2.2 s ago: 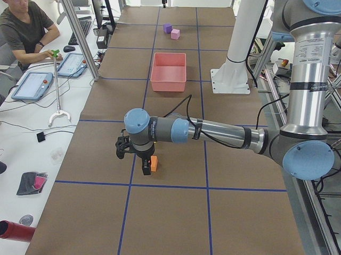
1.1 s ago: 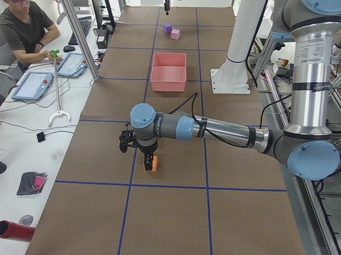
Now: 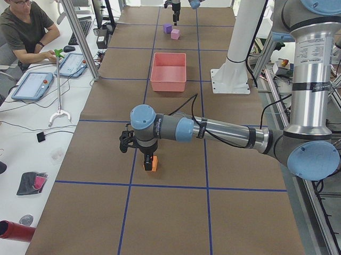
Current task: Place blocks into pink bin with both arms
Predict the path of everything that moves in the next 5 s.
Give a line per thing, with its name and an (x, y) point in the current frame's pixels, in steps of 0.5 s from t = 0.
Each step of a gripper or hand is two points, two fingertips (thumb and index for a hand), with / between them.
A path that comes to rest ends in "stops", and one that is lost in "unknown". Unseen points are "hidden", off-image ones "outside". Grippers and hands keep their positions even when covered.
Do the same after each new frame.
yellow block: hidden hidden hidden hidden hidden (150, 136) (150, 136) (150, 136) (150, 136) (151, 133) (152, 127)
pink block: (175, 34) (175, 34) (175, 34) (175, 34) (174, 34) (169, 35) (167, 40) (169, 48) (171, 57) (173, 63) (176, 68)
hand on the left: (35, 53)/(37, 56) (35, 52)/(37, 55) (35, 52)/(37, 54) (35, 51)/(36, 54) (35, 51)/(36, 54) (35, 51)/(37, 54) (36, 50)/(38, 53) (37, 48)/(39, 51) (39, 47)/(40, 49) (40, 45)/(42, 47) (42, 42)/(44, 45)
hand on the right: (55, 53)/(56, 56) (59, 50)/(62, 53) (62, 48)/(67, 50) (65, 47)/(71, 47) stops
robot's left gripper: (150, 168)/(151, 150) (150, 168)/(152, 150) (150, 168)/(152, 150) (150, 168)/(151, 150) (150, 168)/(152, 150) (150, 159)/(153, 142) (152, 142)/(155, 127) (150, 135)/(153, 121) (149, 137)/(152, 125) (150, 140)/(153, 128) (151, 137)/(153, 129)
robot's right gripper: (176, 27)/(178, 22) (176, 30)/(179, 25) (176, 34)/(179, 28) (176, 35)/(178, 30) (176, 36)/(178, 31) (174, 35)/(176, 32) (162, 38)/(165, 36) (165, 49)/(168, 46) (171, 59)/(173, 56) (174, 63)/(177, 59) (170, 55)/(174, 50)

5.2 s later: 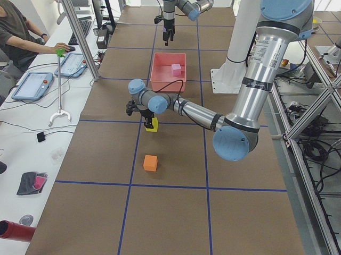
yellow block: (152, 125) (151, 84) (159, 79) (167, 77) (174, 76) (176, 77) (178, 78) stops
hand on the left: (43, 41)/(45, 44) (42, 39)/(44, 42) (41, 41)/(43, 44) (40, 45)/(42, 48) (40, 47)/(41, 50) (40, 47)/(41, 50) (40, 47)/(41, 50) (39, 47)/(40, 50) (39, 46)/(40, 50) (38, 35)/(37, 37) (36, 13)/(33, 11)
robot's left gripper: (152, 128)/(153, 121) (153, 85)/(153, 78) (172, 70)/(170, 64) (175, 77)/(174, 72) (175, 79)/(174, 74) (176, 79)/(175, 74) (177, 79)/(176, 73) (177, 79)/(176, 73) (177, 79)/(176, 73) (177, 79)/(175, 73) (174, 74)/(172, 65)
robot's right gripper: (167, 47)/(171, 42) (160, 28)/(163, 23) (160, 21)/(161, 16) (162, 23)/(162, 18) (168, 29)/(165, 24) (170, 30)/(166, 25) (169, 28)/(165, 23) (169, 27)/(165, 22) (170, 28)/(165, 24) (170, 29)/(166, 25) (169, 30)/(166, 27)

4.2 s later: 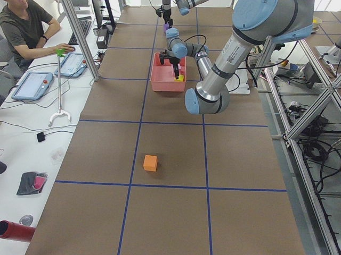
purple block: (167, 28) (166, 29) (164, 31) (161, 42) (165, 51) (166, 58) (167, 64) (167, 70) (166, 76) stops
hand on the left: (39, 46)/(39, 50) (37, 25)/(35, 25) (35, 5)/(31, 2) (34, 5)/(30, 1) (34, 5)/(29, 1) (34, 5)/(30, 1) (34, 5)/(30, 1) (34, 26)/(33, 26) (35, 46)/(36, 50) (37, 46)/(38, 50) (38, 47)/(39, 50)
robot's left gripper: (177, 79)/(176, 73) (176, 78)/(175, 71) (172, 75)/(171, 65) (166, 92)/(167, 82) (158, 114)/(162, 103) (151, 136)/(156, 124) (151, 155)/(157, 142) (149, 170)/(154, 156) (147, 170)/(151, 156) (149, 168)/(152, 154) (147, 171)/(151, 157)
robot's right gripper: (170, 29)/(166, 24) (170, 30)/(167, 27) (165, 31)/(163, 29) (161, 43)/(161, 40) (166, 54)/(167, 51) (167, 63)/(168, 59) (167, 66)/(168, 61) (167, 66)/(168, 62) (167, 66)/(169, 60) (166, 63)/(167, 57) (162, 48)/(164, 43)

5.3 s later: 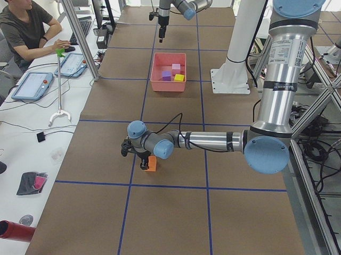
orange block: (150, 164) (146, 135) hidden hidden hidden (164, 77) (163, 78) (161, 80) (160, 81) hidden hidden
robot's left gripper: (147, 168)/(149, 157) (143, 137)/(143, 128) (145, 85)/(143, 77) (156, 70)/(153, 63) (164, 76)/(161, 70) (164, 79)/(162, 73) (162, 80)/(160, 74) (161, 80)/(158, 71) (159, 75)/(156, 65) (161, 97)/(161, 85) (153, 133)/(158, 120)
robot's right gripper: (161, 43)/(163, 38) (160, 37)/(162, 32) (160, 32)/(161, 26) (160, 31)/(161, 25) (160, 31)/(161, 25) (160, 31)/(161, 25) (160, 31)/(161, 25) (160, 31)/(161, 26) (160, 30)/(161, 24) (162, 19)/(163, 14) (165, 12)/(166, 8)

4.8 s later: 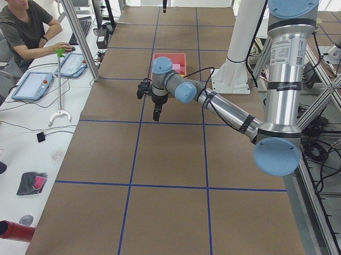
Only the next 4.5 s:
hand on the right: (66, 46)/(72, 47) (66, 46)/(72, 47) (66, 46)/(72, 47) (66, 46)/(72, 47) (61, 48)/(67, 47) (57, 50)/(61, 47) stops
robot's left gripper: (157, 117)/(160, 104) (149, 148)/(156, 133) (151, 158)/(157, 143) (152, 169)/(158, 152) (154, 175)/(159, 158) (156, 177)/(160, 159) (157, 177)/(160, 159) (155, 176)/(159, 158) (153, 174)/(157, 156) (152, 174)/(157, 156)
robot's right gripper: (164, 14)/(165, 10) (167, 10)/(168, 6) (169, 9)/(170, 5) (170, 9)/(171, 5) (170, 10)/(171, 6) (170, 10)/(172, 6) (168, 7)/(169, 3) stops

